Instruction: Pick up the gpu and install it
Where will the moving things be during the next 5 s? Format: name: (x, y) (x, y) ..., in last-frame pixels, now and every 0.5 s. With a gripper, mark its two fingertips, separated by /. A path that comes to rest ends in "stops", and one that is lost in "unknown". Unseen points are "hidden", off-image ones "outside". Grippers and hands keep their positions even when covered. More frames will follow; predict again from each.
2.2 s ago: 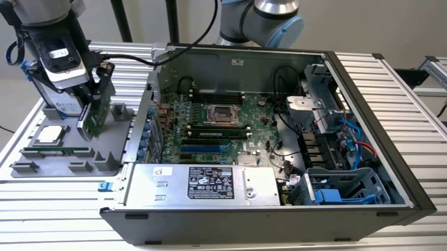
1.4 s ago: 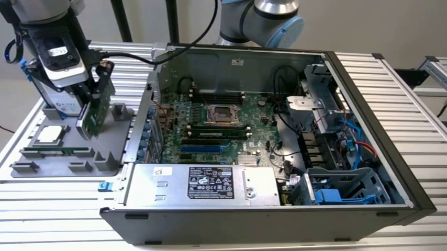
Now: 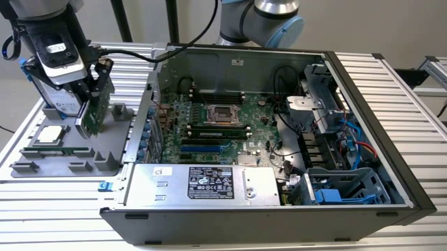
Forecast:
robot gripper: (89, 104)/(96, 103) (89, 103)/(96, 103) (89, 103)/(96, 102) (88, 102)/(95, 102) (88, 102)/(95, 101) (88, 101)/(95, 100) (87, 100)/(94, 99) (87, 99)/(94, 99) (87, 98)/(94, 98) stops

